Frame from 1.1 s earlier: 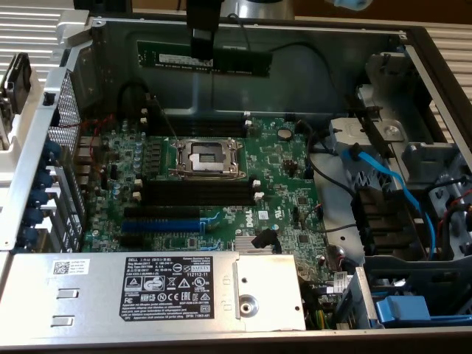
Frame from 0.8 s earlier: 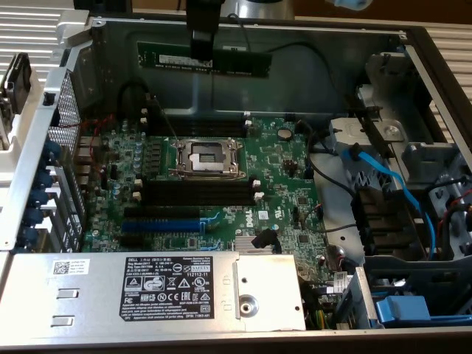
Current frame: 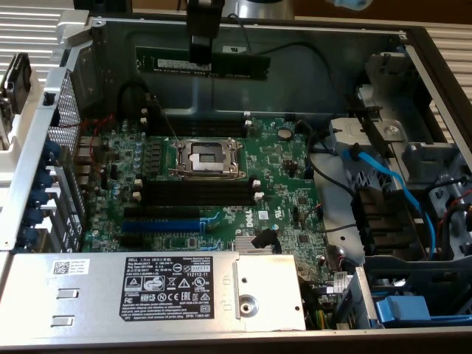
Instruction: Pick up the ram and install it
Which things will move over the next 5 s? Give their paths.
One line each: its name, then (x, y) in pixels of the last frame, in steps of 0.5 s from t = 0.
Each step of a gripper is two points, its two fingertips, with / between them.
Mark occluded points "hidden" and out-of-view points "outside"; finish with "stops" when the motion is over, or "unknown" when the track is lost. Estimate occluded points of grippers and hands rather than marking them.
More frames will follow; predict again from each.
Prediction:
green RAM stick: (203, 63) (202, 65) (202, 67) (201, 69) (201, 71) (201, 75) (202, 81) (203, 87) (203, 92) (203, 97) (203, 103)
gripper: (198, 58)/(198, 60) (197, 61)/(197, 63) (197, 61)/(197, 63) (197, 62)/(197, 64) (197, 66)/(197, 68) (197, 70)/(197, 72) (197, 76)/(197, 78) (198, 82)/(198, 84) (198, 84)/(198, 86) (198, 91)/(198, 93) (198, 98)/(198, 100)

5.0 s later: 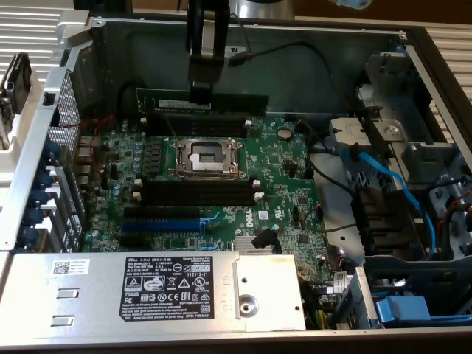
green RAM stick: (203, 103) (203, 106) (203, 110) (203, 114) (203, 118) (203, 122) (202, 126) (202, 130) (202, 133) (202, 138) (202, 141)
gripper: (198, 98)/(198, 100) (198, 102)/(198, 104) (200, 105)/(200, 107) (199, 109)/(199, 111) (199, 113)/(199, 115) (199, 114)/(199, 116) (199, 117)/(199, 119) (198, 124)/(198, 125) (198, 130)/(198, 132) (198, 137)/(198, 139) (198, 136)/(198, 138)

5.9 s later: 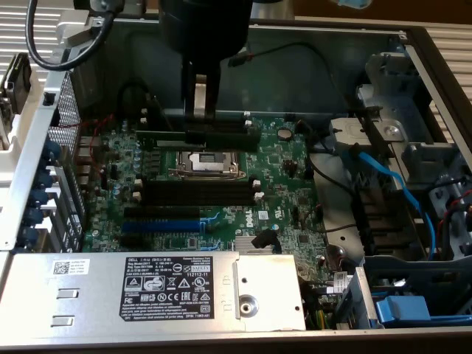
green RAM stick: (198, 142) (199, 143) (200, 146) (201, 150) (201, 155) (201, 159) (202, 163) (202, 167) (202, 170) (202, 173) (202, 174)
gripper: (194, 138)/(194, 140) (195, 138)/(195, 140) (196, 142)/(196, 144) (196, 147)/(196, 149) (196, 152)/(196, 154) (197, 156)/(197, 158) (198, 160)/(198, 162) (198, 164)/(198, 166) (198, 168)/(198, 170) (198, 170)/(198, 172) (198, 173)/(198, 175)

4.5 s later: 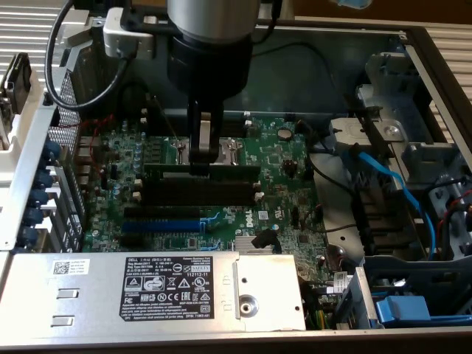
green RAM stick: (202, 173) (202, 174) (203, 176) (203, 177) (202, 178) (201, 178) (201, 178) (200, 179) (199, 180) stops
gripper: (198, 170)/(198, 172) (198, 173)/(198, 175) (198, 173)/(198, 175) (199, 174)/(199, 176) (199, 175)/(199, 177) (198, 175)/(198, 176) (197, 175)/(197, 177) (197, 176)/(197, 178) (195, 177)/(195, 179) stops

